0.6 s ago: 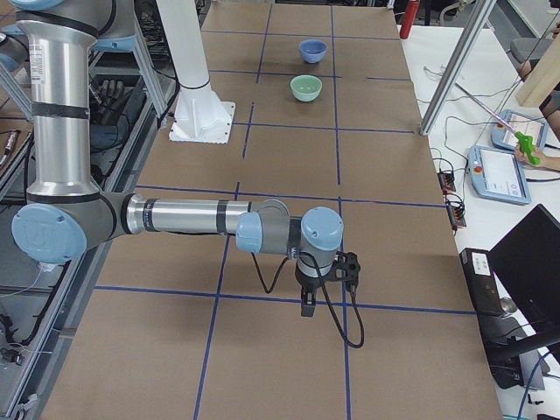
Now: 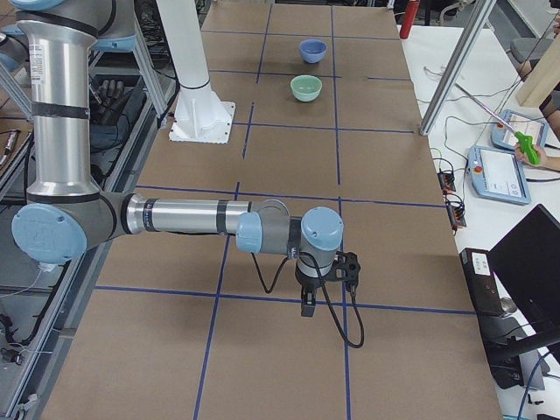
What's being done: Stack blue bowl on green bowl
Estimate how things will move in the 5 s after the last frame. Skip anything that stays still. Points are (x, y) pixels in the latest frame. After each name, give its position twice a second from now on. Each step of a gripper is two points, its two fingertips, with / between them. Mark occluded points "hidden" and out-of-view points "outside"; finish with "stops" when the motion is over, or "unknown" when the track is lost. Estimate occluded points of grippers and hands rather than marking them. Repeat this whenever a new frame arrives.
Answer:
blue bowl: (312, 51) (312, 51) (313, 51) (313, 51) (314, 46) (315, 35) (315, 31) (314, 42) (312, 56) (310, 71) (308, 76)
right gripper: outside outside (313, 28)/(313, 22) (310, 41)/(310, 37) (311, 41)/(311, 37) (314, 30)/(314, 27) (315, 26)/(315, 23) (312, 37)/(312, 34) (309, 50)/(309, 48) (307, 64)/(307, 61) (308, 65)/(308, 61)

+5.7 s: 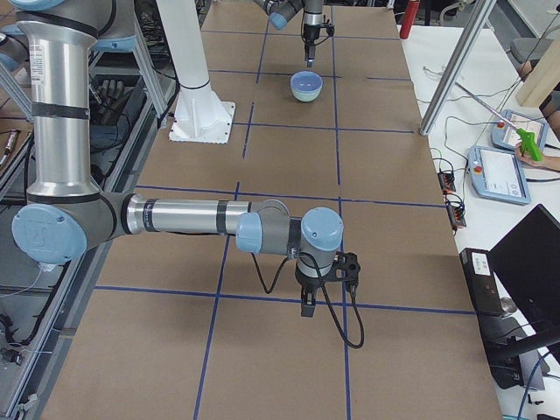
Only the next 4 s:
right gripper: (310, 67)/(310, 61) (318, 45)/(318, 39) (327, 22)/(327, 17) outside outside outside outside outside outside

